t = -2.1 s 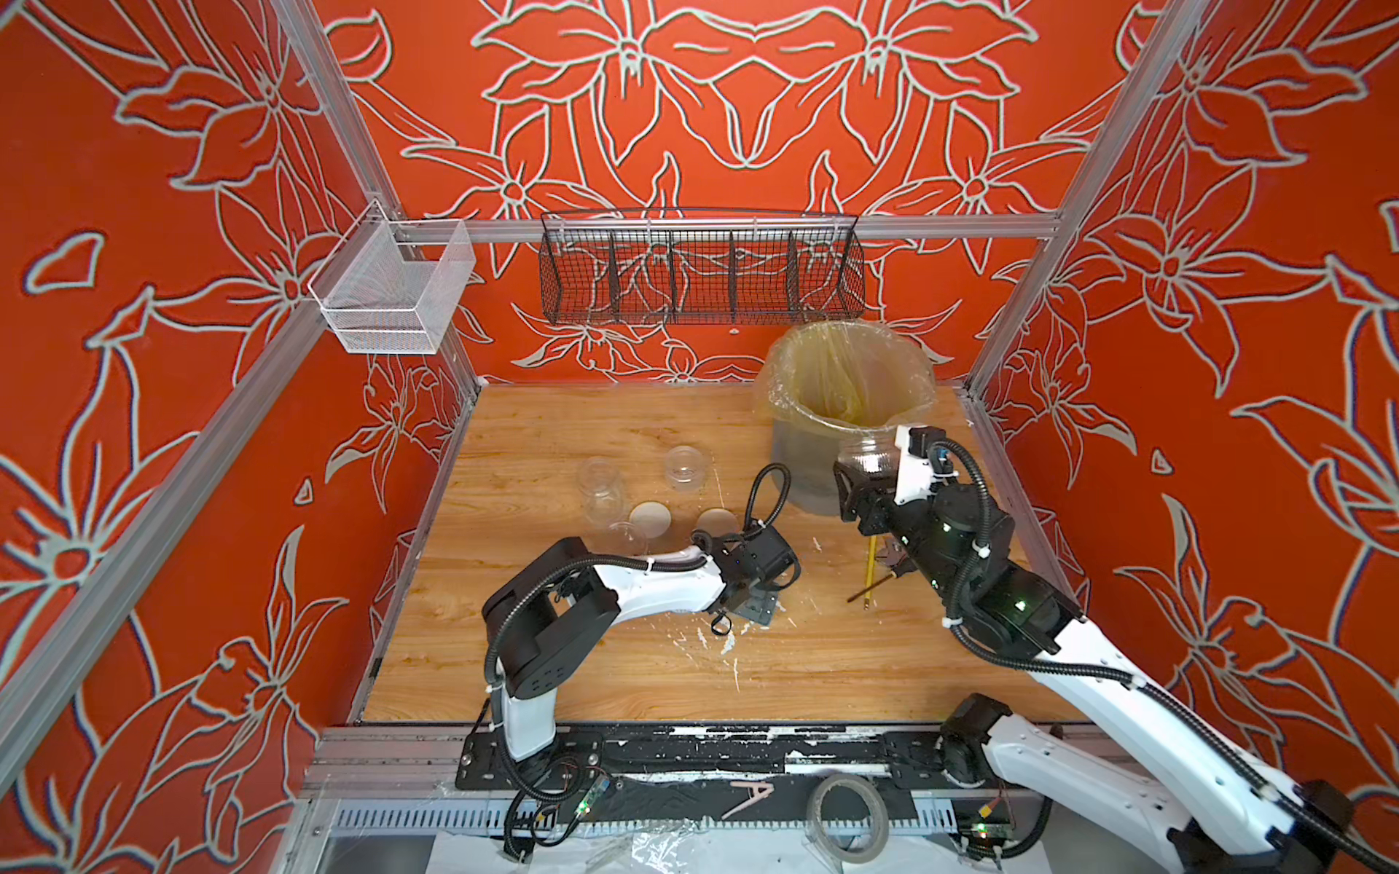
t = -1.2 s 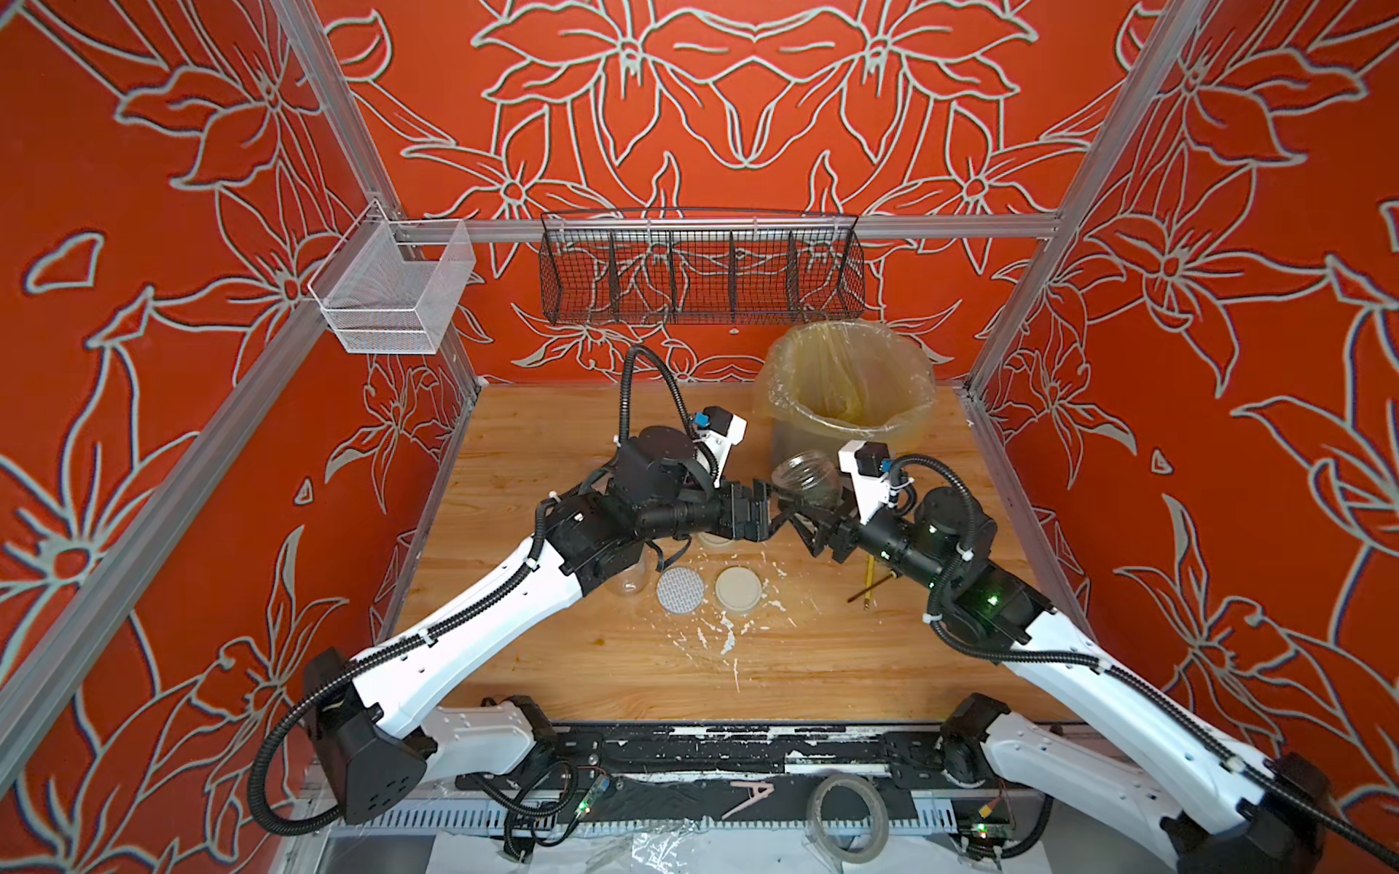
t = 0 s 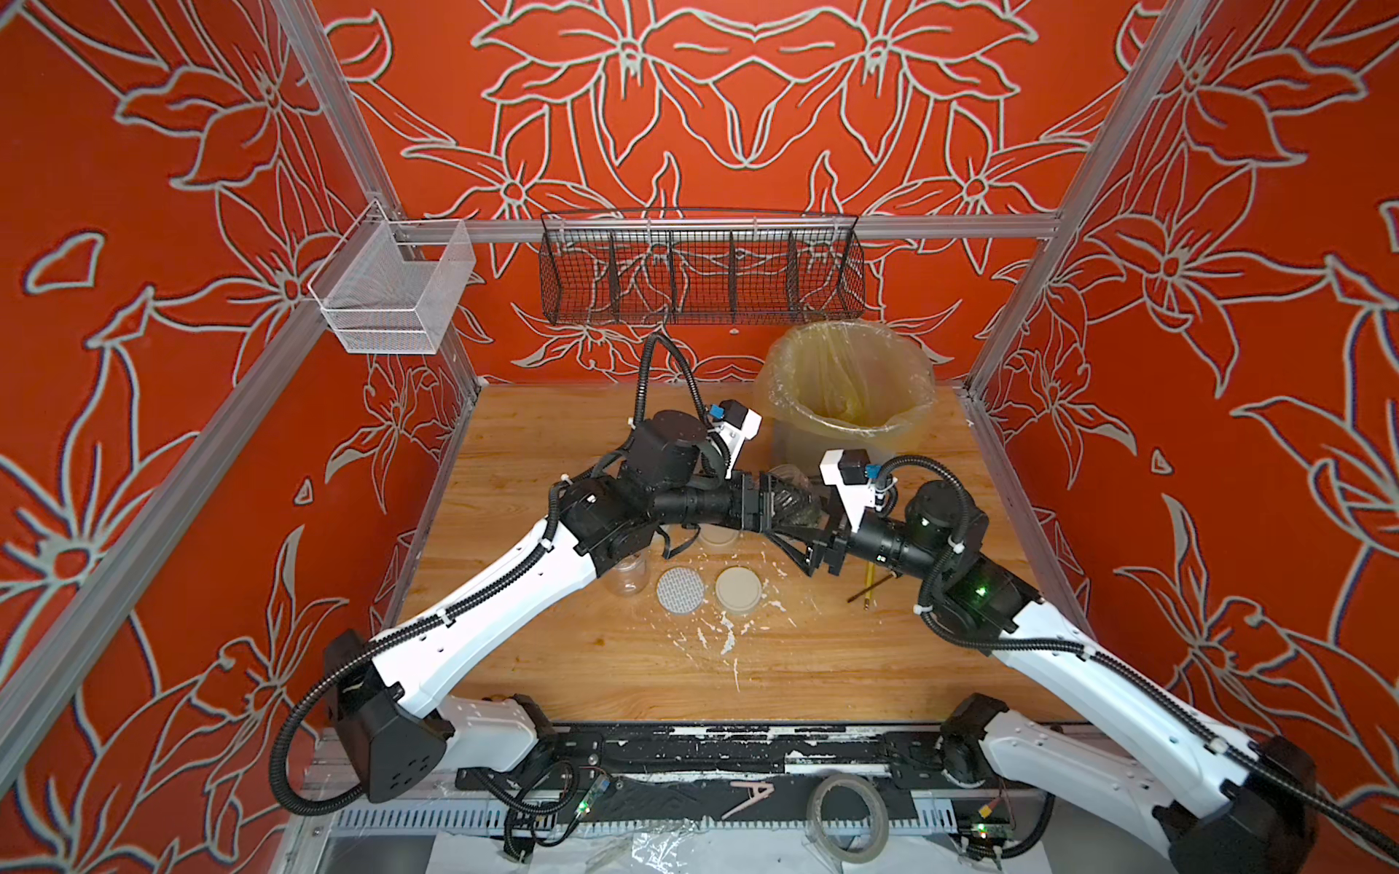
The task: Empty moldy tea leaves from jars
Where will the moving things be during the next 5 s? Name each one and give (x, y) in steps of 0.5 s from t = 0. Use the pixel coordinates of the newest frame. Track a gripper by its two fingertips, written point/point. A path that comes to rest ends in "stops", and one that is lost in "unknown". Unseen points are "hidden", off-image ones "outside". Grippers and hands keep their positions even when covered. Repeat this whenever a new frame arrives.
clear glass jar: (798, 500) (796, 489) (795, 479) (789, 470) (788, 460) (806, 433) (826, 401) (848, 368) (863, 347) (873, 336) (869, 328)
robot's left gripper: (769, 494)/(805, 497) (764, 478)/(798, 466) (769, 475)/(799, 457) (769, 471)/(799, 452) (767, 469)/(797, 449) (720, 443)/(762, 431) (664, 456)/(719, 482) (671, 468)/(723, 503) (670, 470)/(722, 504) (677, 475)/(727, 511) (691, 478)/(736, 516)
robot's right gripper: (761, 527)/(784, 484) (773, 519)/(805, 464) (760, 496)/(796, 444) (757, 487)/(792, 436) (752, 481)/(785, 432) (763, 457)/(800, 412) (804, 348)/(852, 327) (826, 336)/(872, 338) (829, 351)/(871, 358) (839, 339)/(879, 344) (839, 321)/(878, 327)

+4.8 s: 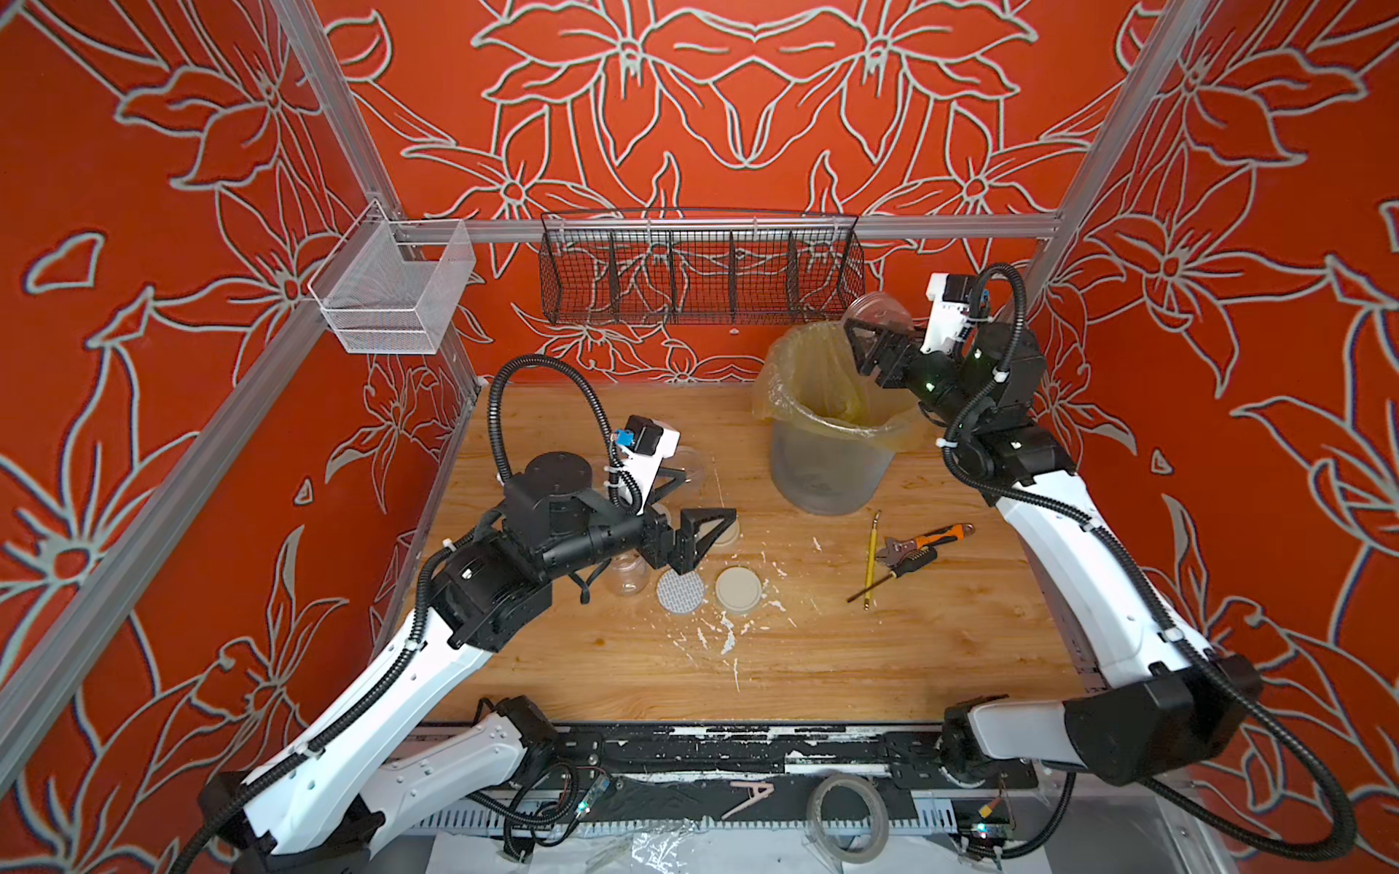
clear glass jar: (879, 330) (856, 341) (844, 361) (855, 359) (849, 371) (853, 368) (857, 356) (844, 373) stops
robot's right gripper: (848, 322)/(887, 326) (825, 337)/(864, 345) (817, 361)/(858, 370) (828, 356)/(869, 365) (822, 369)/(864, 376) (828, 370)/(873, 373) (834, 352)/(882, 352) (817, 382)/(862, 380) (826, 367)/(874, 365) (818, 365)/(866, 359) (820, 376)/(868, 366)

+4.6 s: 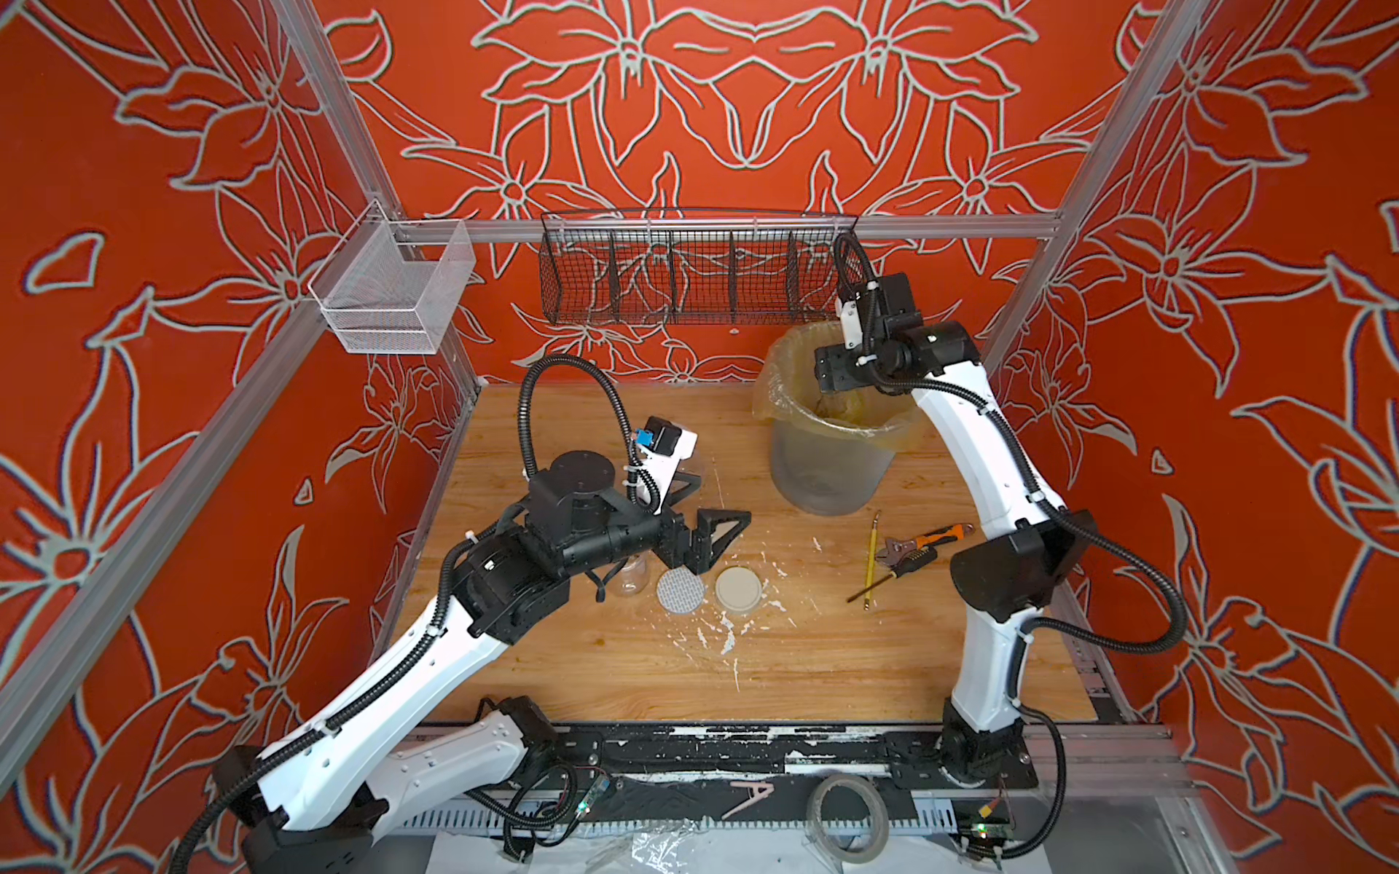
clear glass jar: (839, 367) (839, 371) (848, 336) (837, 383) (848, 378) (843, 370) (838, 397) (844, 400) (878, 375) stops
robot's left gripper: (703, 482)/(749, 518) (702, 482)/(749, 517) (703, 482)/(750, 519) (703, 485)/(750, 523) (709, 488)/(755, 526) (710, 489)/(757, 527) (718, 489)/(765, 526) (715, 490)/(763, 527) (722, 479)/(770, 516) (739, 460)/(789, 476) (756, 443)/(804, 440)
robot's right gripper: (818, 371)/(866, 363) (820, 377)/(868, 367) (824, 339)/(875, 331) (821, 403)/(866, 390) (829, 388)/(878, 375) (831, 382)/(881, 370) (841, 418)/(882, 392) (846, 412)/(872, 372) (855, 376)/(905, 361) (839, 376)/(884, 377) (849, 354)/(873, 385)

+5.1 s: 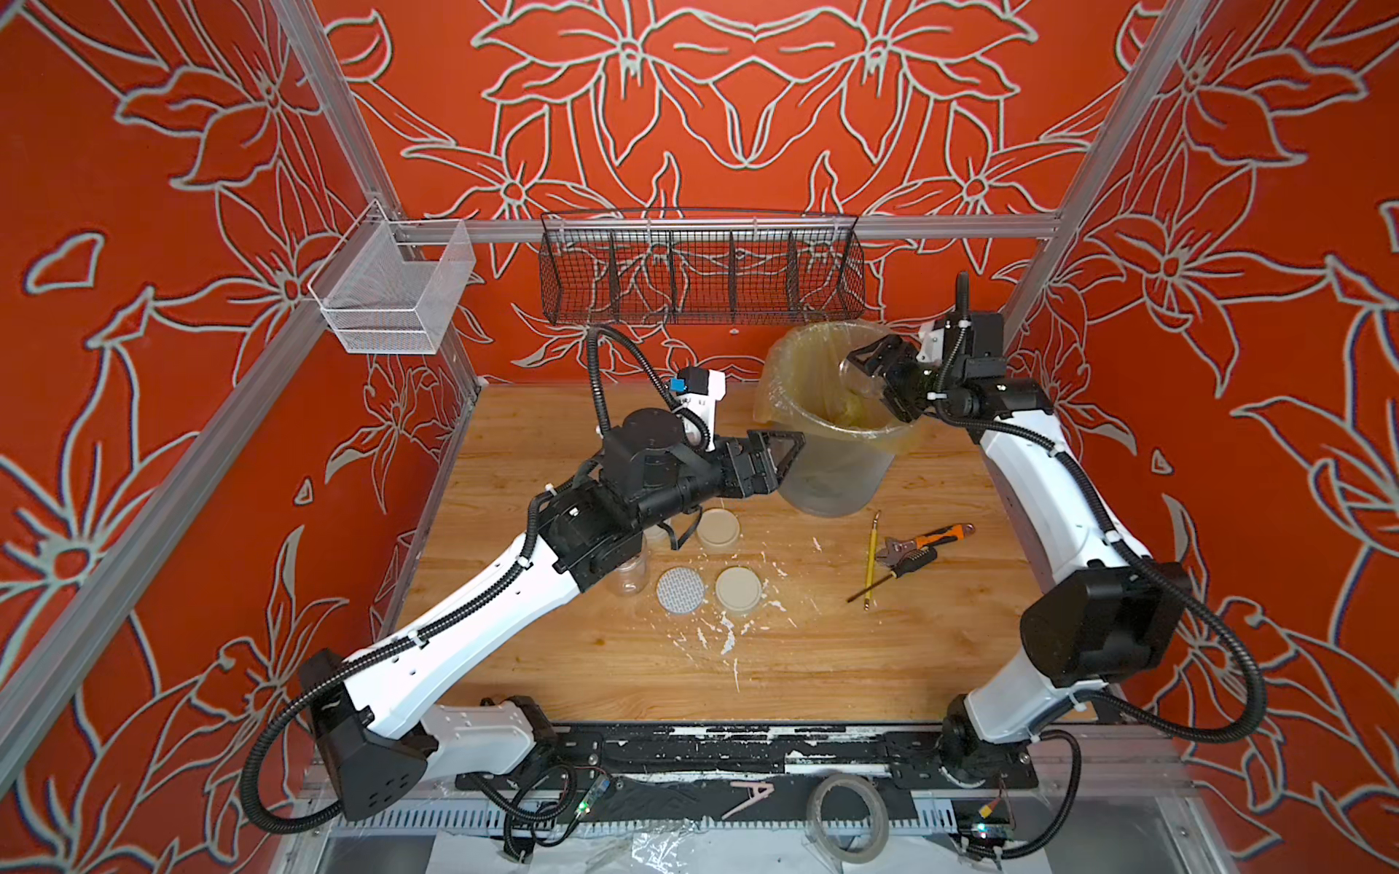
clear glass jar: (872, 371) (872, 352) (871, 341) (845, 368) (812, 391) (783, 398) (753, 404) (721, 452) (737, 516) (739, 533) (739, 533)
robot's left gripper: (753, 443)/(802, 439) (750, 446)/(798, 432) (790, 386)/(829, 363) (794, 380)/(832, 357) (793, 384)/(825, 364) (789, 385)/(820, 371) (752, 383)/(790, 378) (700, 433)/(752, 446) (711, 499)/(757, 515) (734, 510)/(776, 523) (735, 520)/(776, 531)
robot's right gripper: (851, 355)/(874, 389) (851, 325)/(862, 365) (855, 326)/(862, 326) (814, 378)/(816, 350) (791, 409)/(791, 371) (786, 414)/(787, 374) (802, 415)/(808, 367) (830, 432)/(852, 402) (823, 490)/(853, 474) (827, 508)/(862, 497) (828, 510)/(865, 498)

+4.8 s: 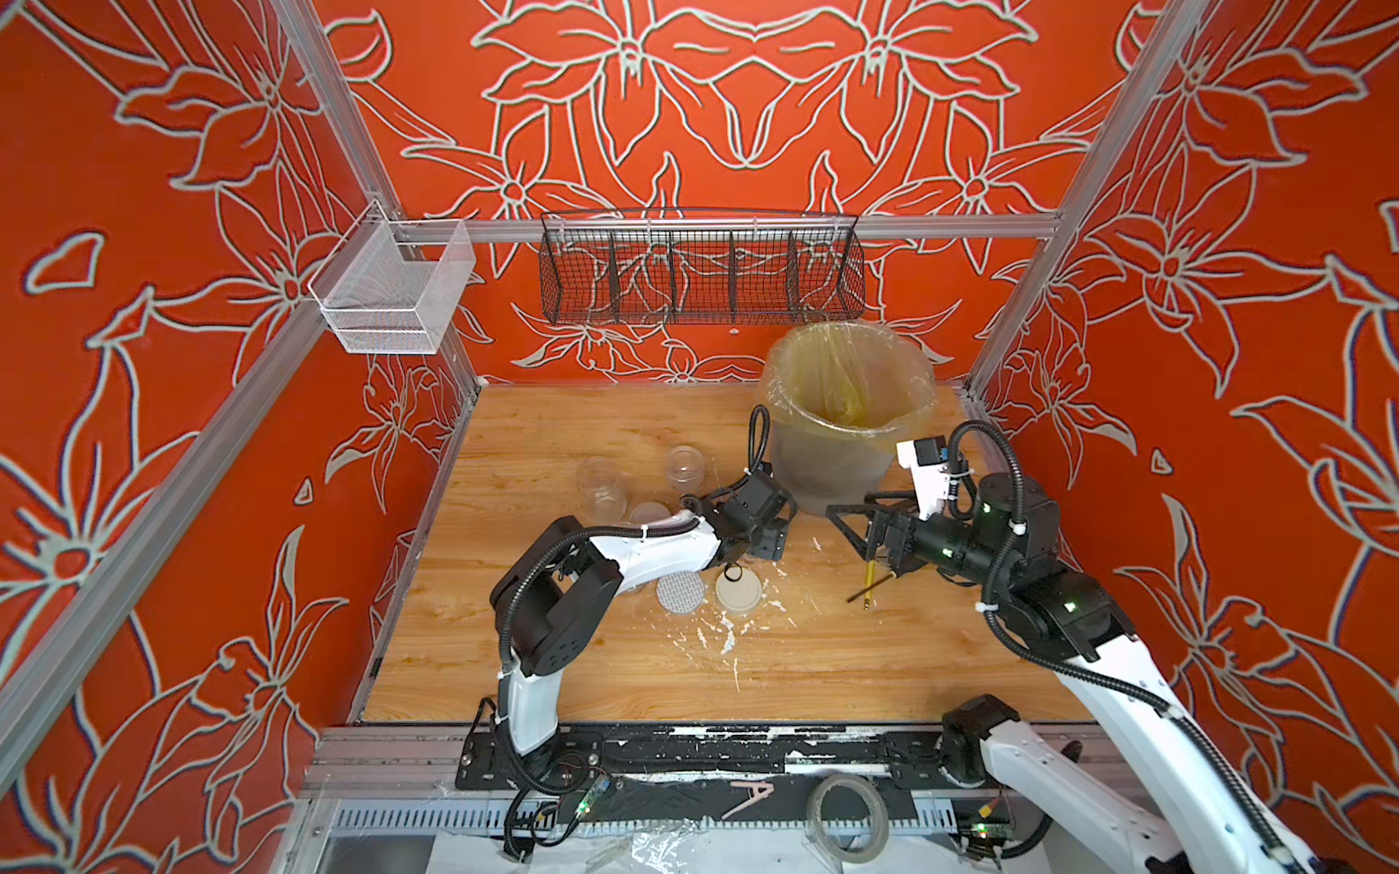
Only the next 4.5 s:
robot's left gripper: (736, 520)/(777, 531) (728, 518)/(769, 528) (720, 519)/(761, 530) (713, 520)/(765, 535) (654, 471)/(718, 475) (477, 535)/(534, 503) (491, 559)/(546, 537) (535, 536)/(588, 530) (543, 518)/(594, 514) (542, 520)/(594, 516)
robot's right gripper: (829, 509)/(865, 498) (826, 509)/(863, 498) (823, 508)/(859, 499) (823, 508)/(859, 499) (847, 504)/(895, 503) (888, 502)/(947, 515) (910, 511)/(968, 527) (889, 515)/(945, 520) (881, 511)/(936, 512) (881, 512)/(935, 513)

